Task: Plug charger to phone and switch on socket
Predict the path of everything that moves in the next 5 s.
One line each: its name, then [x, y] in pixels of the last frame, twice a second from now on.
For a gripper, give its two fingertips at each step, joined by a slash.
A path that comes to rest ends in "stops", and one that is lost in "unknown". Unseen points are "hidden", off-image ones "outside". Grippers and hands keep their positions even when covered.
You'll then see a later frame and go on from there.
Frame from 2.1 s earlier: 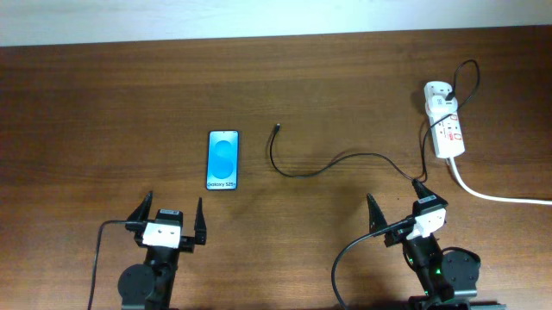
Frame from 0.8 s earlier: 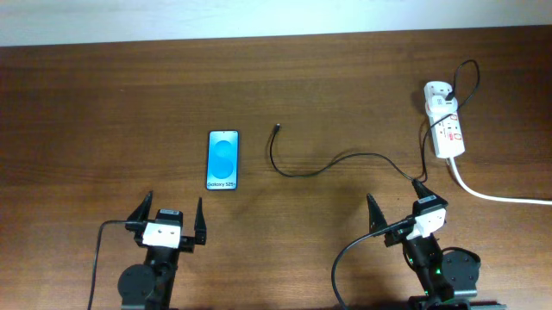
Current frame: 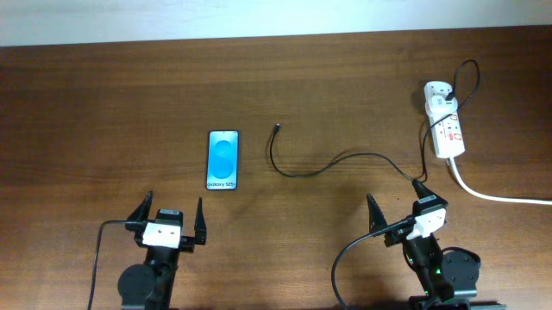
smartphone with blue screen: [223, 160] [223, 160] [223, 160] [223, 160] [223, 160] [224, 154] [227, 142] [232, 128] [240, 125] [235, 111] [212, 126]
robot's left gripper: [152, 194]/[198, 199] [152, 194]/[198, 199] [151, 190]/[198, 196] [167, 111]/[210, 122] [195, 137]/[231, 137] [207, 158]/[242, 157] [210, 162]/[238, 161] [222, 128]/[251, 121] [251, 137]/[268, 111] [238, 125]/[243, 91] [223, 138]/[234, 108]

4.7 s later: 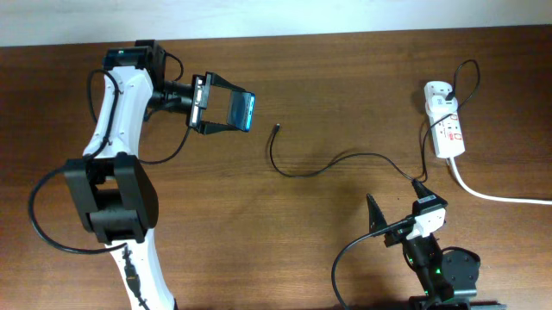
smartphone with blue screen: [236, 109] [200, 134] [189, 139] [188, 138] [205, 136] [225, 135] [238, 133] [261, 130] [322, 116] [333, 89] [329, 84]
robot's left gripper: [238, 125]/[243, 91] [197, 149]/[213, 123] [178, 151]/[194, 126] [178, 150]/[194, 126] [187, 150]/[196, 124] [224, 147]/[230, 119] [229, 147]/[235, 120] [225, 146]/[243, 110] [247, 115]/[270, 93] [304, 85]/[313, 68] [315, 75]/[320, 66]
robot's right gripper: [369, 195]/[412, 181] [369, 195]/[412, 181] [359, 171]/[395, 159] [286, 98]/[303, 106] [262, 108]/[275, 115] [231, 131]/[243, 137] [234, 129]/[238, 131] [268, 128]/[269, 128] [327, 122]/[327, 122] [334, 92]/[334, 92] [326, 92]/[326, 92]

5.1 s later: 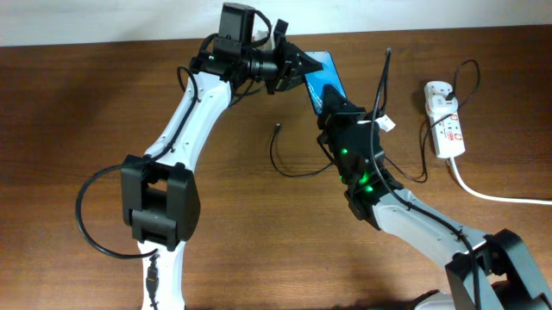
smartphone with blue screen: [328, 84] [323, 80] [300, 79] [204, 81] [199, 84] [200, 84] [205, 81] [236, 87] [258, 91] stops
black charging cable: [380, 155] [380, 155] [380, 155] [380, 155] [380, 155] [381, 153] [386, 144] [379, 156] [373, 164] stops
robot's left gripper: [317, 71]/[321, 65] [320, 67]/[322, 64] [307, 62]/[307, 62] [204, 71]/[205, 71] [197, 73]/[197, 72] [197, 73]/[197, 73] [202, 69]/[203, 69] [257, 74]/[257, 74] [261, 75]/[261, 75] [267, 77]/[267, 77] [267, 76]/[267, 76]
robot's right gripper: [327, 90]/[327, 90] [322, 86]/[322, 86] [314, 84]/[311, 98] [291, 134]/[321, 145] [266, 133]/[278, 137] [269, 139]/[269, 139] [289, 119]/[289, 118] [291, 161]/[291, 161] [264, 154]/[264, 154] stops

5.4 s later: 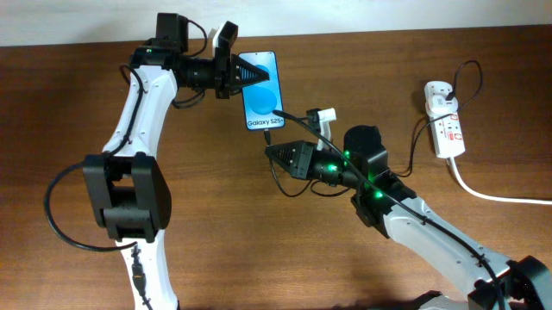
smartphone with blue screen: [261, 90] [268, 94] [257, 93] [244, 121] [233, 143] [226, 143] stops
robot's left gripper: [267, 76]/[267, 75] [275, 80]/[275, 79] [263, 78]/[263, 78] [237, 122]/[237, 122] [233, 133]/[240, 130] [216, 138]/[231, 133] [204, 137]/[223, 132] [149, 55]/[197, 43] stops
robot's right gripper: [269, 149]/[269, 149] [271, 151]/[271, 151] [272, 148]/[282, 149] [275, 155]/[292, 157] [276, 155]/[294, 157] [276, 155]/[294, 157] [276, 156]/[295, 157] [344, 116]/[387, 119] [452, 109]/[486, 131] [457, 112]/[486, 137] [456, 114]/[484, 139]

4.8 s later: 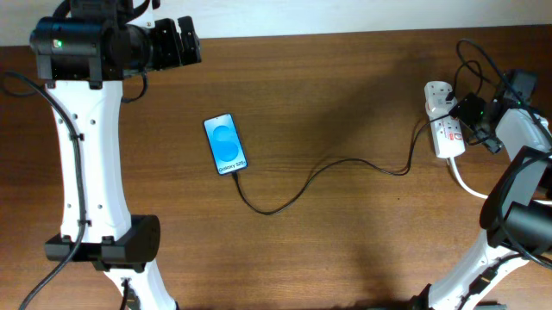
robot's right gripper: [457, 113]/[485, 138] [455, 116]/[483, 141] [453, 116]/[480, 142] [451, 117]/[479, 142] [449, 121]/[475, 147] [473, 73]/[506, 95] [356, 134]/[394, 123] [342, 122]/[380, 100] [365, 183]/[411, 161] [358, 201]/[399, 182] [358, 201]/[399, 182]

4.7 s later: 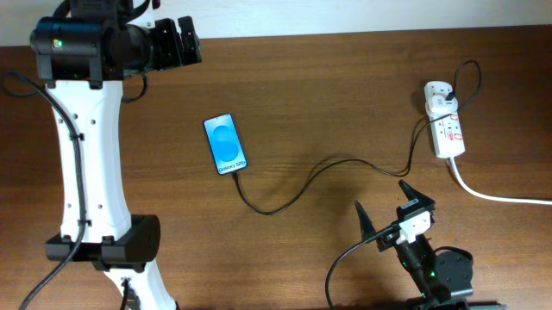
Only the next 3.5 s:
robot's left gripper: [149, 56]/[197, 44] [149, 56]/[197, 44] [160, 123]/[205, 112] [146, 165]/[192, 159] [137, 189]/[186, 191] [138, 196]/[186, 197] stops

